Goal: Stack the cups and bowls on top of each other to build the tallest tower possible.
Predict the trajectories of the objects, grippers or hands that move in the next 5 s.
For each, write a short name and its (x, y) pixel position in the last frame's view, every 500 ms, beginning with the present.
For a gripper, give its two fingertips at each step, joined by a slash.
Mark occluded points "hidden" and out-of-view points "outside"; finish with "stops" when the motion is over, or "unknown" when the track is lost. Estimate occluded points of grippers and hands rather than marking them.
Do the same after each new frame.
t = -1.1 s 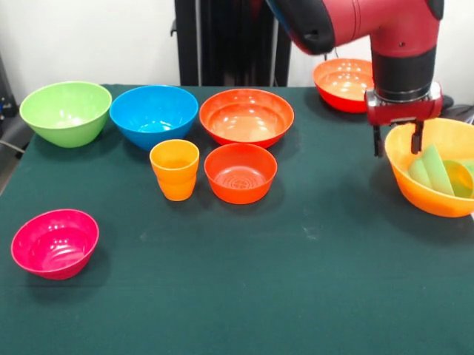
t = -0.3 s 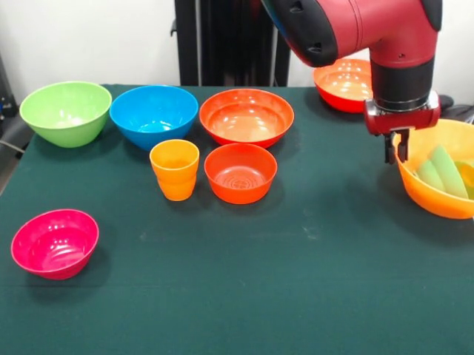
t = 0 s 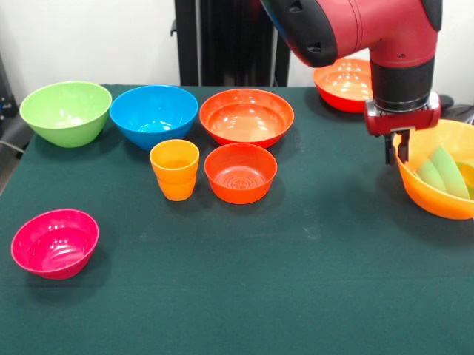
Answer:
large orange bowl: (453, 169) (440, 185) (432, 216) (411, 234) (364, 239) (297, 231) (248, 233) (227, 237) stops
small green bowl: (443, 176) (433, 197) (422, 233) (399, 253) (348, 257) (283, 247) (231, 246) (203, 244) stops
green cup: (469, 180) (455, 189) (442, 220) (422, 239) (374, 248) (309, 241) (261, 237) (232, 229) stops
gripper: (399, 164)/(399, 164) (389, 187)/(389, 187) (377, 230)/(376, 230) (361, 251)/(361, 251) (319, 254)/(319, 254) (251, 240)/(251, 240) (186, 238)/(186, 238) (166, 233)/(136, 248) (208, 218)/(180, 234) (351, 169)/(328, 181) (445, 136)/(424, 139)

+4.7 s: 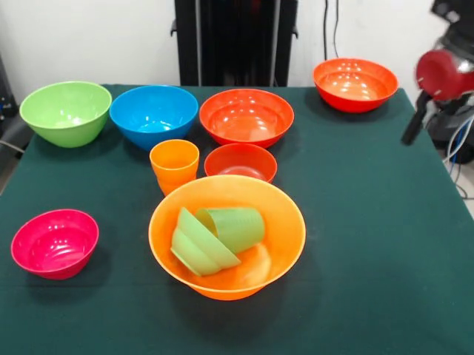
large orange bowl: (227, 237) (227, 237) (227, 237) (227, 237) (227, 237) (213, 232) (197, 227) (196, 227) (203, 227) (209, 227) (224, 221)
small green bowl: (203, 244) (203, 244) (203, 244) (203, 244) (203, 244) (189, 237) (174, 233) (178, 236) (210, 212) (254, 190) (288, 191)
green cup: (232, 229) (232, 229) (232, 229) (232, 229) (232, 229) (217, 229) (203, 235) (208, 238) (235, 214) (273, 194) (304, 194)
gripper: (438, 138)/(417, 143) (440, 135)/(422, 133) (385, 149)/(366, 144) (332, 178)/(309, 173) (255, 216)/(230, 213) (204, 244)/(177, 242) (167, 251)/(165, 250) (169, 251)/(167, 251) (199, 223)/(199, 223) (236, 210)/(236, 210) (273, 227)/(273, 227)

